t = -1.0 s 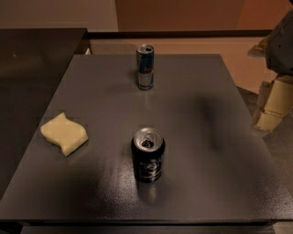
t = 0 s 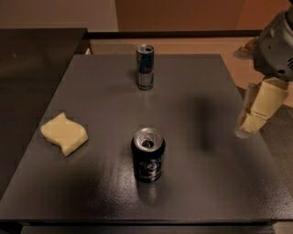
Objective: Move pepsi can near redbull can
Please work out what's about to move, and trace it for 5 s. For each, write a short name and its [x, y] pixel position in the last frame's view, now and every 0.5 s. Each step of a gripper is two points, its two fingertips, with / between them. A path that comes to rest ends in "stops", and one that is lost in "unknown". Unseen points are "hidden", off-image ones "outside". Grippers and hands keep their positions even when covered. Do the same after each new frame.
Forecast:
dark Pepsi can: [148, 155] [148, 155] [148, 155] [148, 155] [148, 155] [148, 155] [153, 144] [160, 126] [168, 109] [170, 93] [168, 80]
robot gripper with yellow fingers: [241, 135]/[234, 54] [213, 147]/[204, 64] [189, 163]/[175, 78] [179, 182]/[161, 92] [166, 183]/[151, 108] [151, 174]/[144, 123] [150, 157]/[148, 117] [156, 135]/[158, 101] [162, 114]/[168, 85] [163, 95]/[170, 72] [160, 81]/[168, 62]

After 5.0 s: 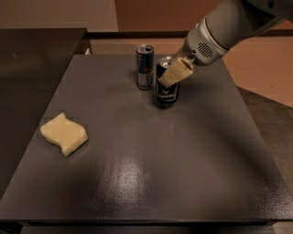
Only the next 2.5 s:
dark Pepsi can: [168, 80] [165, 76] [163, 75] [162, 77] stops
robot gripper with yellow fingers: [160, 81]/[168, 62] [157, 76]/[166, 58] [154, 74]/[164, 58] [154, 77]/[164, 60] [151, 83]/[165, 61] [148, 89]/[167, 62]

